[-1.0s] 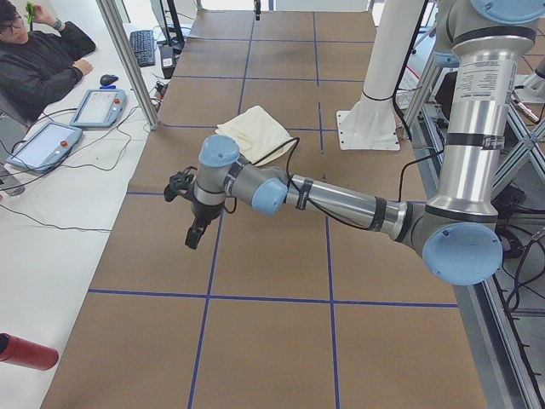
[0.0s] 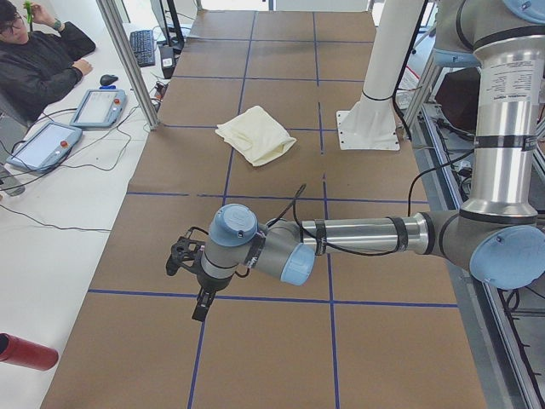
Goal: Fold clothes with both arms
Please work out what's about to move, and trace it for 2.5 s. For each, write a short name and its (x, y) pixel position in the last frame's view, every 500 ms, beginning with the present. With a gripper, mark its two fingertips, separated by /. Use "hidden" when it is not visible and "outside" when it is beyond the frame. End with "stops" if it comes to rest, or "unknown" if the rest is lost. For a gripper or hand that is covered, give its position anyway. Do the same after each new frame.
robot's left gripper: (198, 315)/(210, 284) (230, 294)/(236, 265) (243, 290)/(248, 262) (248, 291)/(254, 263) stops
robot's right gripper: (264, 2)/outside (272, 4)/outside stops

